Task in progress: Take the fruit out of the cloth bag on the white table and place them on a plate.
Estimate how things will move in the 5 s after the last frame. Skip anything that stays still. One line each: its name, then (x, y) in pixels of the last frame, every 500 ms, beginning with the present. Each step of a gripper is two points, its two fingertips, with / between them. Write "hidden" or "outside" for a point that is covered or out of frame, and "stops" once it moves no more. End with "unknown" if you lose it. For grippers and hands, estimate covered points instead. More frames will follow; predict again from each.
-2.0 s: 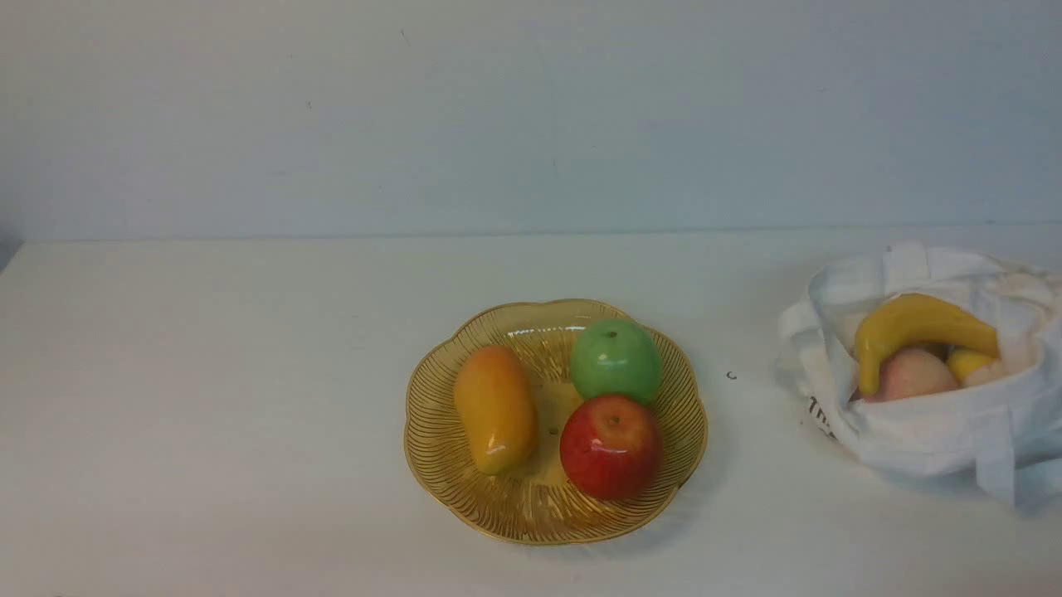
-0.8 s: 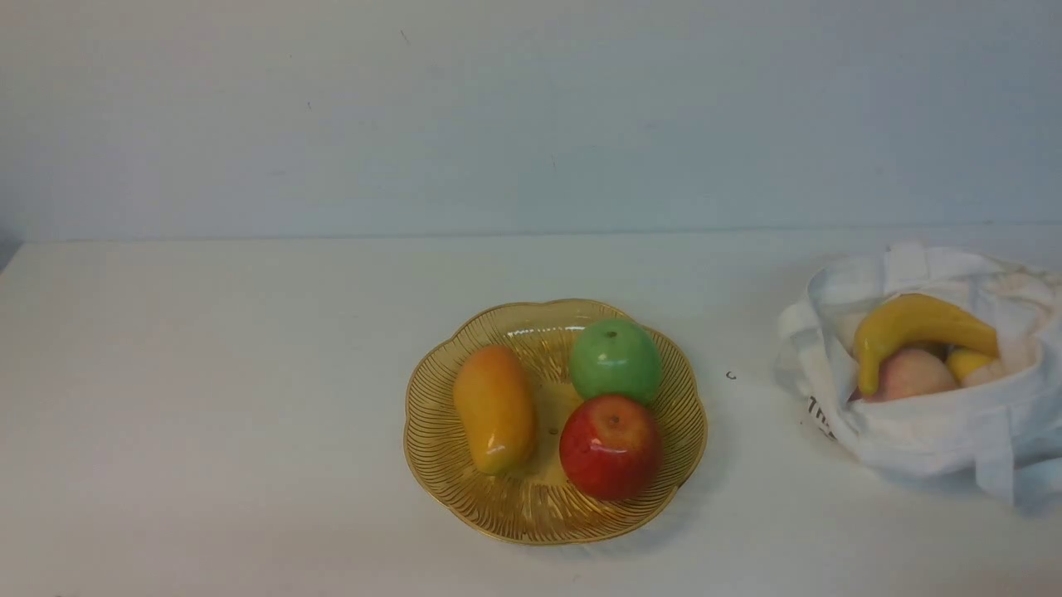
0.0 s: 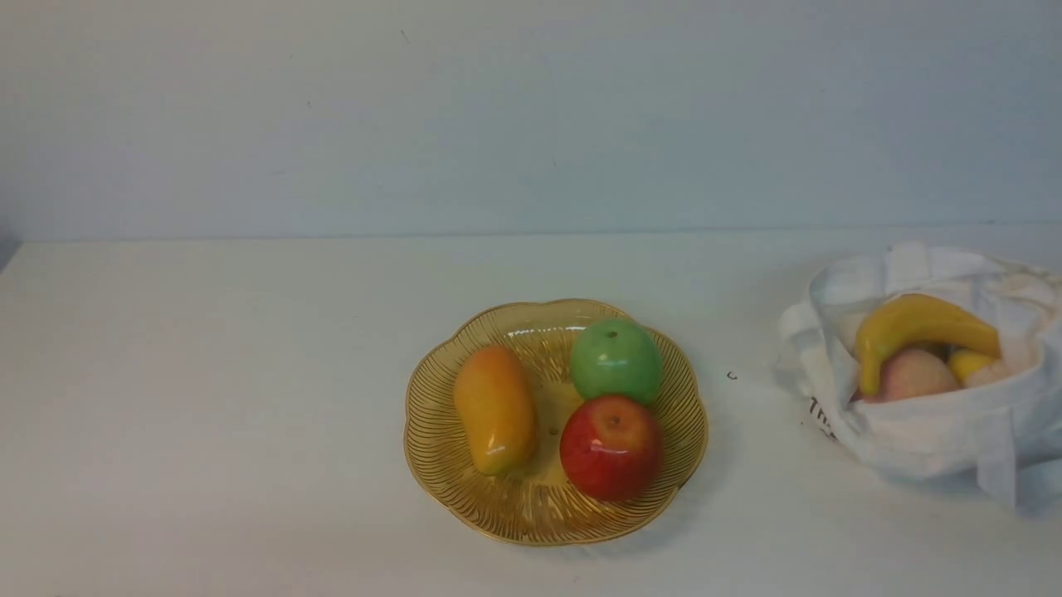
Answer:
yellow banana: (918, 330) (918, 330) (918, 330) (918, 330) (904, 335) (903, 332) (903, 332) (898, 318) (894, 304) (860, 292) (761, 226)
pink peach: (914, 385) (914, 385) (914, 385) (914, 385) (903, 386) (903, 385) (896, 385) hidden hidden hidden (881, 375)
small yellow fruit: (972, 368) (972, 368) (972, 368) (972, 368) (961, 370) (961, 368) hidden hidden hidden hidden (938, 353)
robot's right gripper: outside outside (904, 342)/(913, 341) (851, 355)/(909, 355) (852, 364)/(897, 360) (884, 354)/(884, 354) (845, 366)/(877, 368) (821, 368)/(867, 373) (842, 370)/(855, 371) (805, 384)/(818, 387) (699, 296)/(708, 302)

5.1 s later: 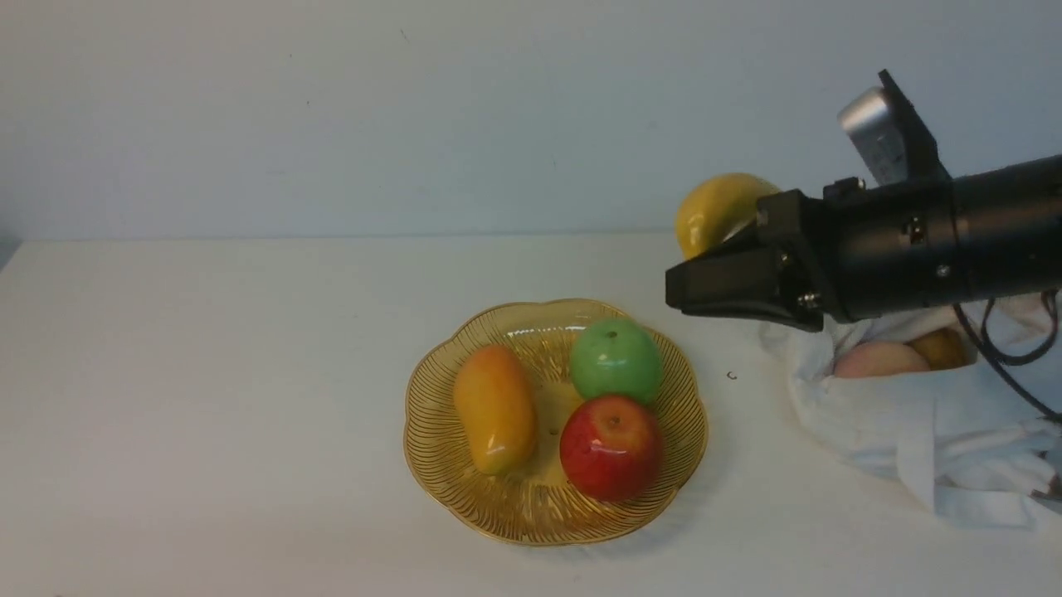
yellow banana: (742, 212) (597, 247) (551, 344) (540, 421) (541, 446) stops
orange-yellow mango: (496, 408) (496, 408) (492, 407) (472, 404) stops
robot's right gripper: (678, 286)/(686, 291) (557, 391)/(564, 382) (563, 445)/(569, 435) (546, 470)/(570, 433) (596, 262)/(615, 247) outside outside outside outside outside outside

